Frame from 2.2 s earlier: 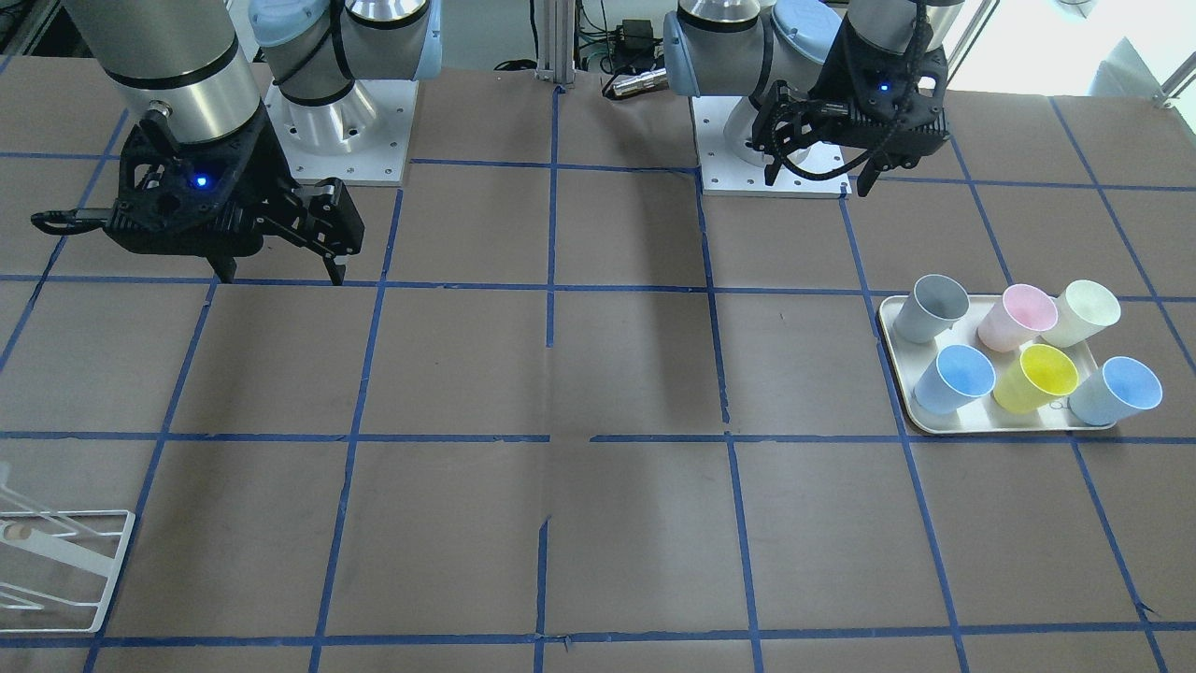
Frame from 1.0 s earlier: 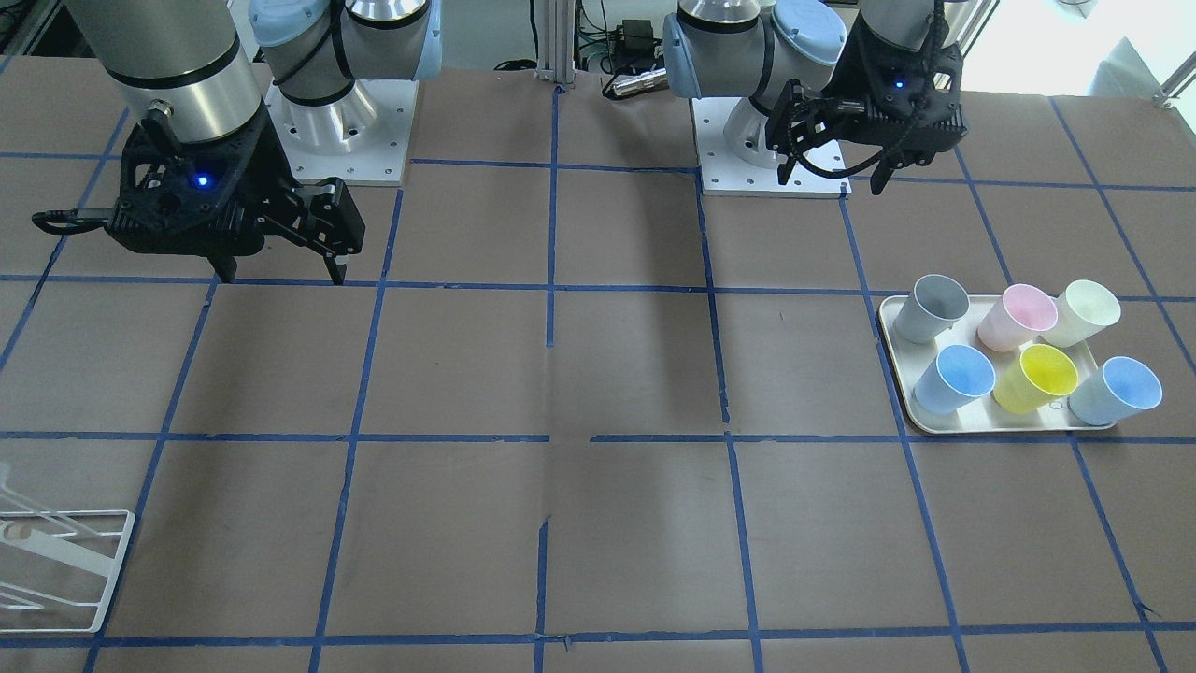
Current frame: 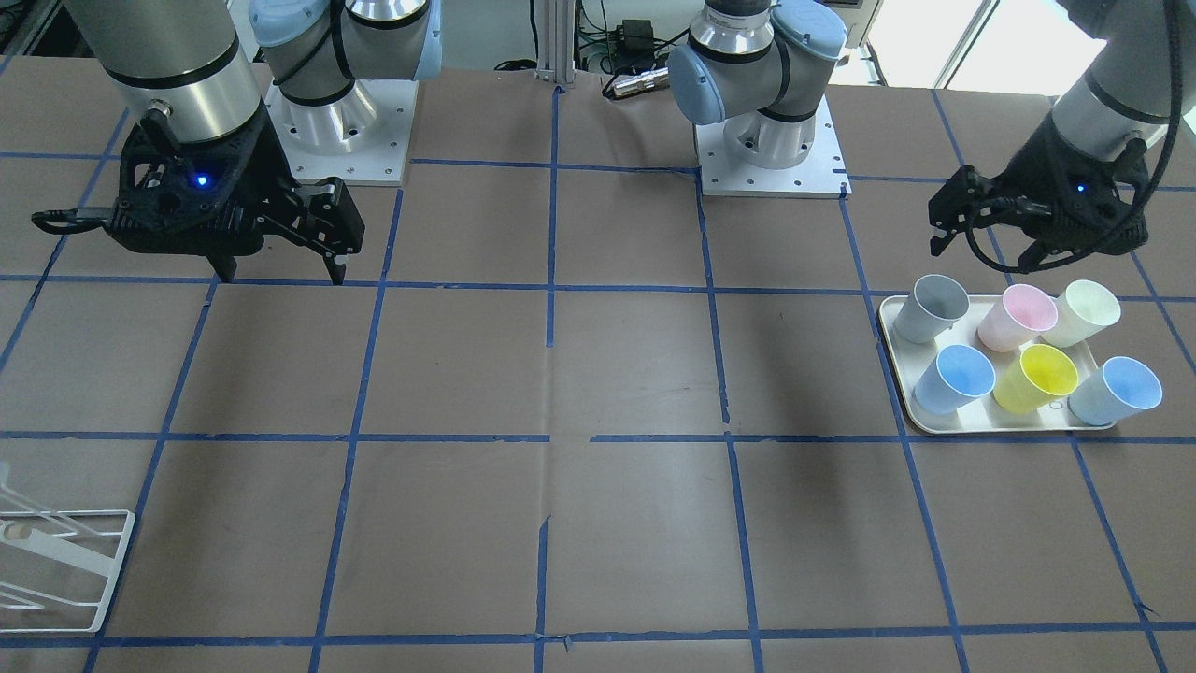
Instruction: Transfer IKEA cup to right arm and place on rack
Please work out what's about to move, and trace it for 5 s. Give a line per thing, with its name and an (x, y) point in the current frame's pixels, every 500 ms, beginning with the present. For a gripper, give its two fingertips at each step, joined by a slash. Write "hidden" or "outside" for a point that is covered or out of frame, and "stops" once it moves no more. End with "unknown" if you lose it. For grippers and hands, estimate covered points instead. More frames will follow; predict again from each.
light blue cup: (953, 380) (953, 380) (953, 380) (953, 380) (953, 380) (953, 380) (953, 379) (952, 378) (918, 367) (790, 327) (663, 287)
robot's left gripper: (1015, 266)/(934, 251) (1056, 313)/(979, 292) (1058, 347)/(987, 327) (1045, 370)/(989, 353) (1027, 384)/(975, 366) (1011, 392)/(962, 374) (996, 395)/(956, 380) (975, 387)/(973, 386) (981, 393)/(980, 392) (915, 371)/(913, 370) (711, 314)/(710, 314)
robot's right gripper: (337, 279)/(237, 277) (337, 279)/(237, 277) (337, 279)/(238, 277) (337, 279)/(238, 277) (337, 279)/(237, 277) (337, 280)/(237, 277) (337, 279)/(237, 277) (335, 280)/(235, 278) (257, 291)/(156, 285) (151, 294)/(49, 293) (117, 284)/(43, 294)

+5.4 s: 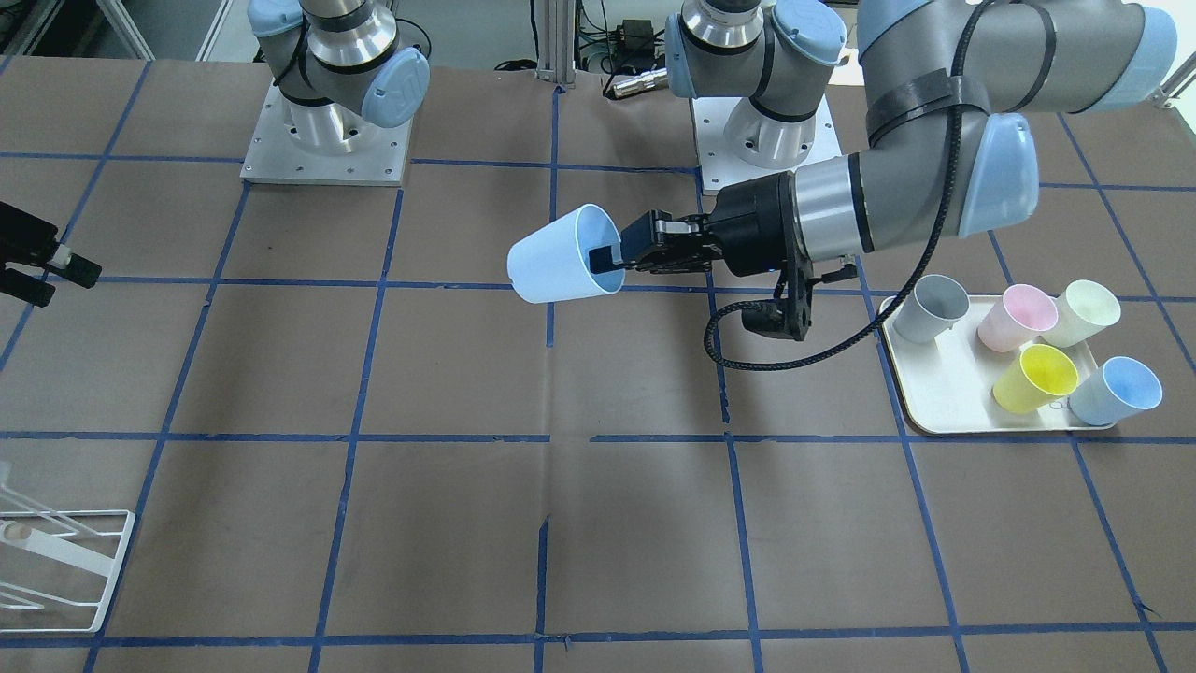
light blue cup: (564, 256) (516, 219) (468, 182) (447, 174) stops
robot's left gripper: (591, 264)/(590, 263) (523, 222)/(523, 221) (488, 196)/(488, 195) (465, 188)/(464, 187) (465, 190)/(464, 189) (465, 189)/(465, 188) (466, 188)/(465, 187) stops
robot's right gripper: (99, 279)/(57, 297) (123, 249)/(129, 273) (133, 214)/(178, 246) (233, 196)/(269, 233) (314, 176)/(337, 211) (355, 171)/(374, 198) (392, 183)/(406, 205) (411, 176)/(423, 199) (428, 168)/(437, 192) (428, 159)/(437, 184) (432, 156)/(440, 180)

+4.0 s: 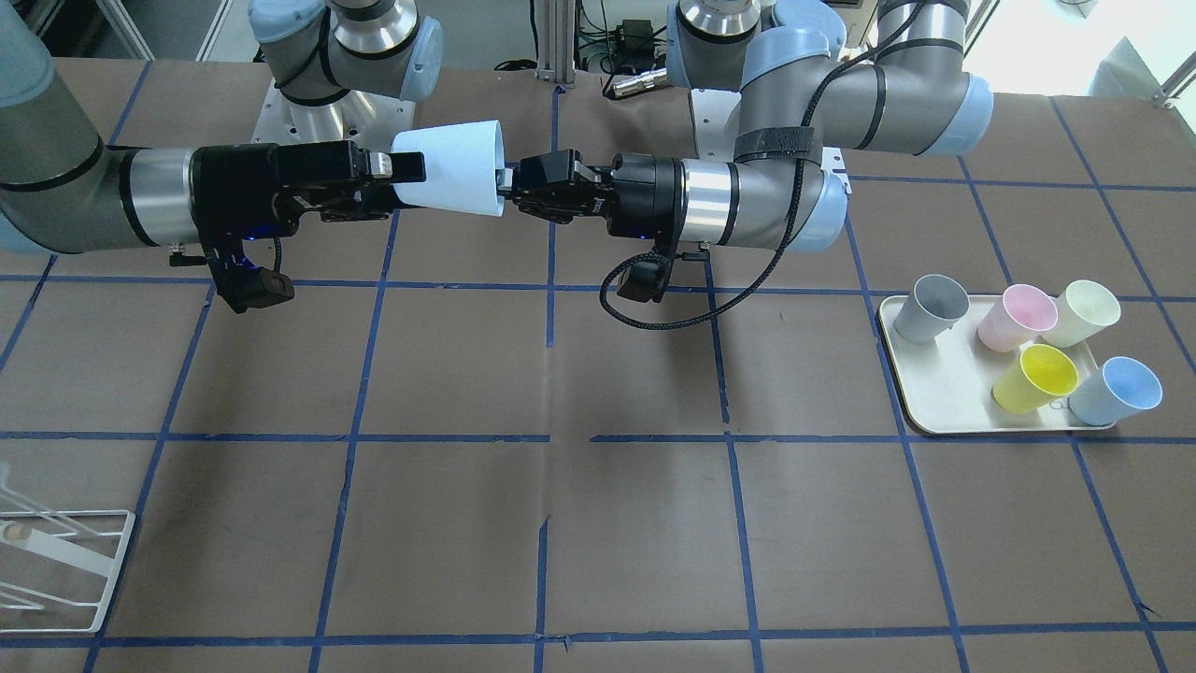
light blue cup: (448, 168) (448, 167) (448, 167) (447, 167) (446, 168) (436, 177) (406, 204) (377, 232) (324, 276) (214, 358) (138, 399)
robot's left gripper: (466, 181)/(466, 181) (466, 180)/(466, 179) (466, 179)/(466, 178) (466, 179)/(466, 178) (468, 185)/(467, 181) (505, 214)/(501, 190) (593, 269)/(569, 254) (726, 331)/(675, 329) (849, 319)/(772, 318) (875, 271)/(792, 274) (860, 259)/(777, 259)
robot's right gripper: (428, 168)/(437, 192) (428, 159)/(437, 184) (432, 156)/(440, 180) (439, 157)/(445, 176) (438, 158)/(444, 176) (424, 160)/(431, 179) (401, 161)/(406, 186) (386, 195)/(376, 222) (320, 275)/(285, 299) (199, 354)/(139, 373) (81, 395)/outside

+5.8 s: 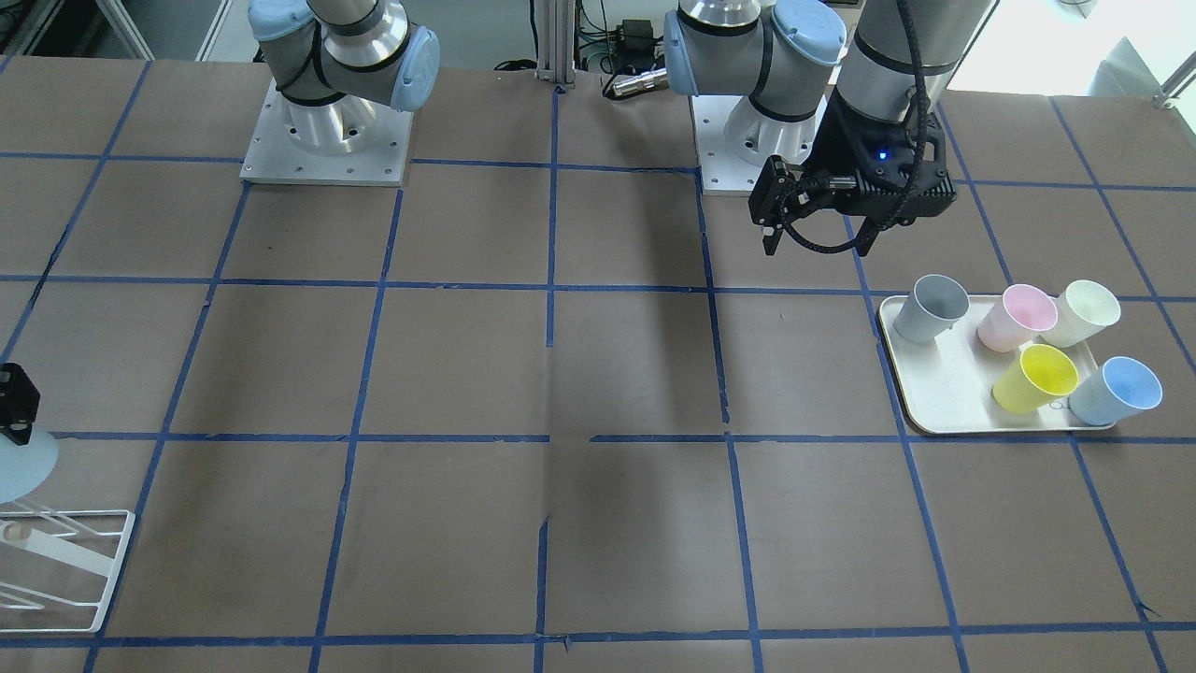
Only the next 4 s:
light blue cup: (15, 466) (16, 477) (17, 489) (25, 492) (36, 492) stops
robot's left gripper: (854, 253)/(771, 252) (852, 251)/(769, 251) (844, 252)/(762, 250) (849, 249)/(766, 248) (847, 236)/(765, 235) (843, 226)/(762, 225) (842, 223)/(761, 221) stops
robot's right gripper: (20, 435)/outside (9, 444)/outside (18, 463)/outside (38, 472)/outside (52, 441)/outside (155, 338)/(43, 349) (294, 257)/(186, 259) (380, 229)/(279, 231) (387, 234)/(288, 234)

